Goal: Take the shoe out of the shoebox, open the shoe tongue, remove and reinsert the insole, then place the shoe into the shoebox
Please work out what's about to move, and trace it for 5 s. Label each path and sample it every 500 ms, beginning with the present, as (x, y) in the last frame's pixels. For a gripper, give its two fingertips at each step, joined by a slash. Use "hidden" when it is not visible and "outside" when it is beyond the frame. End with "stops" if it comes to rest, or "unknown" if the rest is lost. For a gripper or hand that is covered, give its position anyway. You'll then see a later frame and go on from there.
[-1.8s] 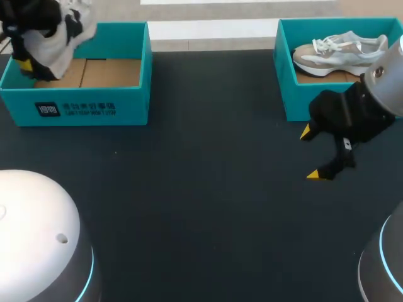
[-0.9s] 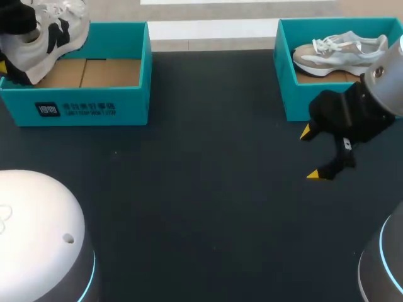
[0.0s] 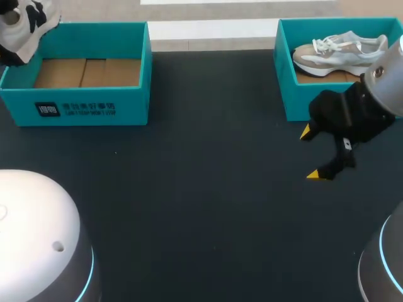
white sneaker with black N logo: (23, 23) (29, 28) (33, 33) (40, 44) (48, 53) (60, 50) (67, 53) (71, 67) (73, 75) (77, 87) (77, 89)
robot's left gripper: (1, 54)/outside outside outside outside outside (7, 51)/(0, 50) (17, 59)/(10, 58) (22, 70)/(16, 69) (23, 83)/(17, 82) (30, 95)/(24, 94) (35, 103)/(29, 102)

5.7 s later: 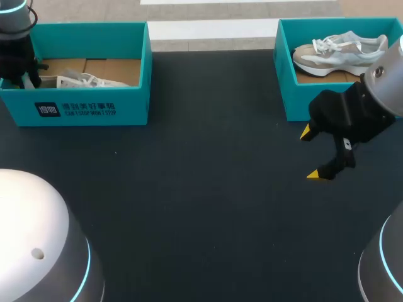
robot's left gripper: (35, 95)/(24, 93) (30, 93)/(23, 92) (33, 100)/(29, 99) (39, 104)/(25, 100) (37, 95)/(21, 91) (38, 97)/(18, 91) (43, 95)/(24, 92) (36, 77)/(12, 76) (23, 55)/outside (15, 49)/outside (16, 49)/outside
robot's right gripper: (311, 179)/(305, 144) (311, 179)/(305, 144) (311, 179)/(305, 144) (311, 179)/(305, 144) (311, 179)/(305, 144) (311, 179)/(305, 144) (311, 179)/(305, 144) (311, 179)/(305, 144) (311, 179)/(305, 144) (320, 150)/(325, 119) (336, 92)/(356, 72)

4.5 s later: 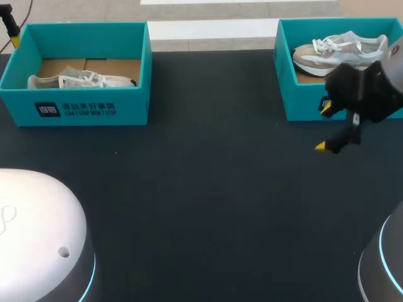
robot's right gripper: (320, 150)/(325, 119) (336, 92)/(356, 72) (331, 82)/(361, 73) (342, 56)/(375, 58) (360, 34)/(393, 35) (366, 27)/(397, 28) (371, 34)/(386, 35) (379, 42)/(391, 42) (376, 46)/(388, 47) (375, 53)/(388, 53) (382, 53)/(386, 52)

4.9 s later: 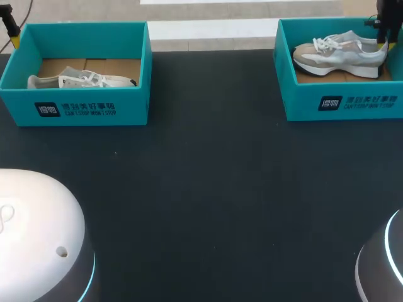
beige and white sneaker: (341, 55) (344, 41) (343, 25) (336, 16) (315, 31) (271, 62) (232, 111) (231, 109) (207, 141) (193, 183) (189, 200)
robot's right gripper: (382, 53)/(386, 52) (388, 41)/(391, 41) (396, 15)/(399, 15) (387, 4)/(391, 4) (378, 16)/(381, 16) (332, 53)/(335, 54) (291, 90)/(295, 90) (290, 92)/(294, 92) (266, 127)/(269, 128) (248, 172)/(252, 172) (240, 185)/(243, 185)

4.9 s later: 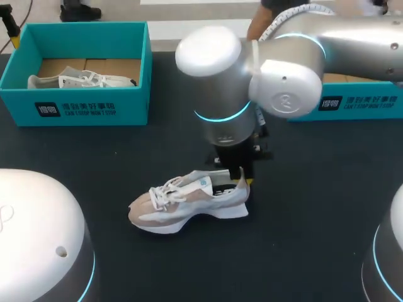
robot's right gripper: (243, 185)/(247, 185) (241, 185)/(244, 185) (221, 171)/(248, 170) (218, 148)/(257, 149) (217, 159)/(252, 143) (236, 170)/(259, 141) (259, 181)/(265, 147) (263, 183)/(267, 148) (271, 199)/(269, 165) (282, 204)/(278, 172) (279, 210)/(276, 179)

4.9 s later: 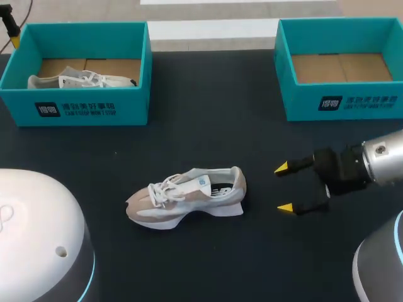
beige and white sneaker: (187, 198) (187, 198) (187, 198) (187, 198) (187, 198) (187, 198) (187, 198) (191, 196) (198, 191) stops
robot's right gripper: (279, 210)/(276, 179) (279, 207)/(275, 176) (278, 206)/(275, 175) (275, 204)/(273, 173) (258, 205)/(257, 176) (239, 205)/(236, 178) (226, 212)/(223, 185) (225, 209)/(224, 184) (234, 208)/(234, 183) stops

